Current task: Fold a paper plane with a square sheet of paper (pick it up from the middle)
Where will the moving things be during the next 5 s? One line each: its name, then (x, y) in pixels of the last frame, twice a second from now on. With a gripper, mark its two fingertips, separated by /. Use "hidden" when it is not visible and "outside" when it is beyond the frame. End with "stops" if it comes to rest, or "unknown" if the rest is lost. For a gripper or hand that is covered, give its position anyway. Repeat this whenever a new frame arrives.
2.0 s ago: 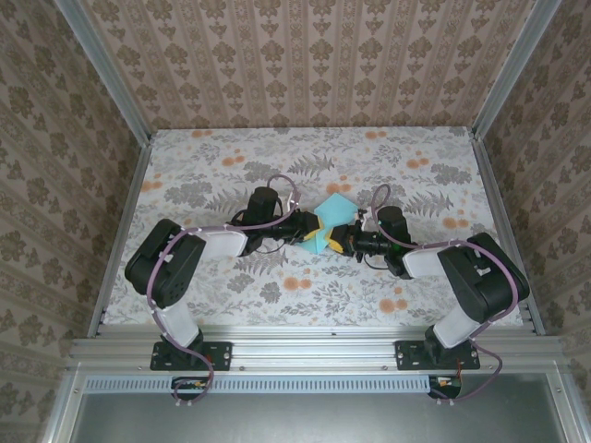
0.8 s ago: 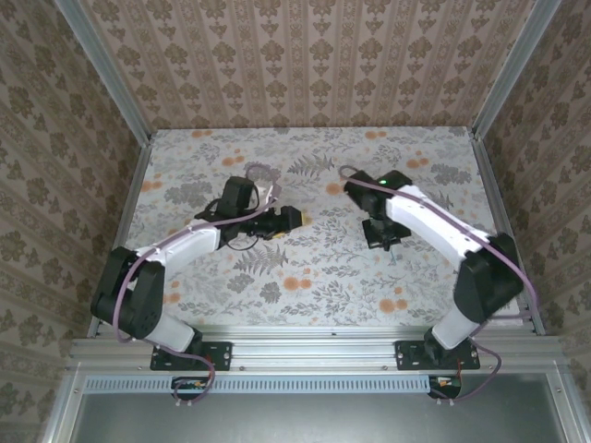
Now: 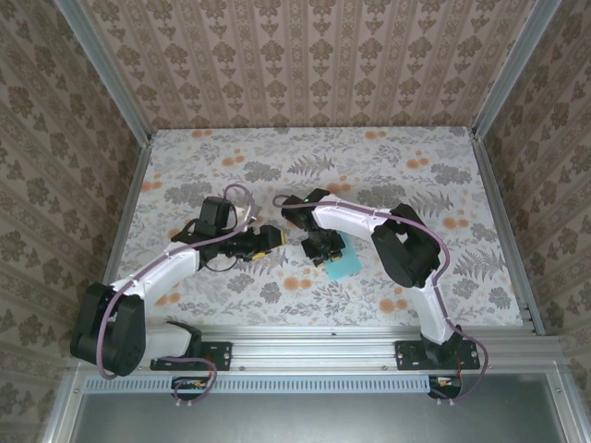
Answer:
robot's left gripper: (270, 249)/(284, 242) (283, 247)/(297, 241) (316, 238)/(327, 237) (322, 246)/(328, 246) stops
robot's right gripper: (324, 263)/(333, 260) (327, 248)/(339, 249) (352, 257)/(365, 261) (353, 260)/(364, 264) (350, 261)/(361, 266) (348, 260)/(359, 264) (340, 260)/(350, 264) (335, 249)/(343, 254) (338, 246)/(345, 252) (338, 242)/(344, 248) (344, 258)/(350, 263)

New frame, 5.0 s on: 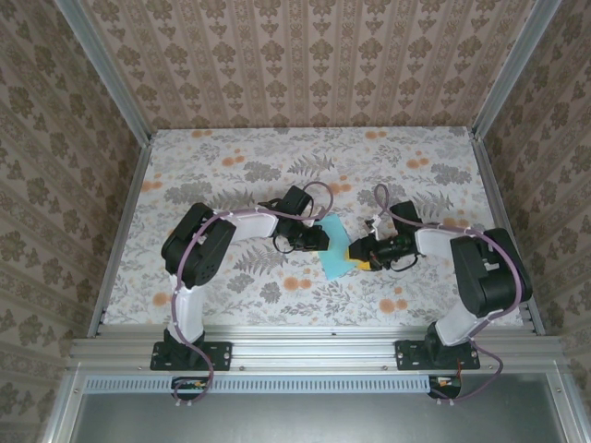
robot's right gripper: (344, 258)/(350, 263) (352, 260)/(355, 262) (352, 261)/(353, 261) (338, 255)/(338, 255) (333, 254)/(333, 254) (333, 256)/(333, 256) (332, 256)/(332, 256) (327, 255)/(327, 255) stops

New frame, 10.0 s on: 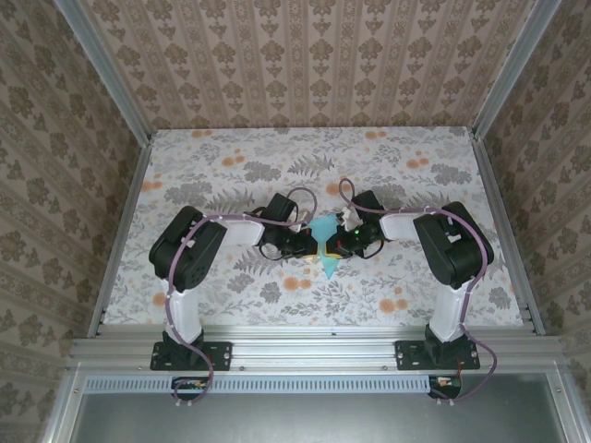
robot's right gripper: (324, 254)/(324, 255) (324, 254)/(324, 255) (324, 255)/(325, 255) (325, 255)/(325, 255) (325, 255)/(325, 255) (328, 254)/(328, 254) (333, 260)/(333, 260) (329, 260)/(329, 260) (327, 266)/(327, 266) (325, 268)/(325, 268) (323, 274)/(323, 274)

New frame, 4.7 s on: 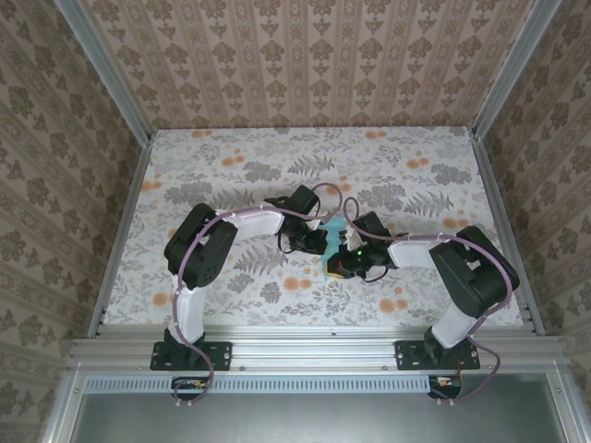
robot's right gripper: (325, 272)/(325, 273) (322, 274)/(322, 274) (322, 276)/(322, 276) (320, 283)/(320, 283) (333, 269)/(333, 269) (336, 259)/(336, 259) (340, 256)/(341, 256) (347, 245)/(347, 246) (339, 246)/(339, 247) (344, 247)/(344, 247) (356, 245)/(357, 246)

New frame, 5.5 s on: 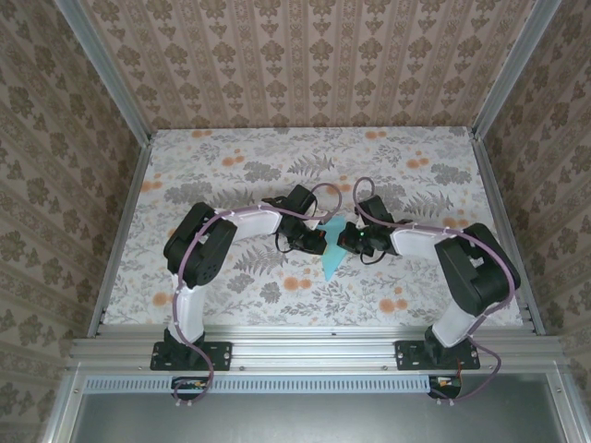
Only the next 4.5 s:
robot's right gripper: (339, 243)/(340, 243) (347, 244)/(347, 244) (357, 242)/(360, 244) (349, 245)/(354, 248) (346, 245)/(351, 248) (344, 242)/(347, 245) (343, 248)/(344, 248) (339, 245)/(340, 245) (333, 243)/(333, 243) (329, 244)/(330, 244)

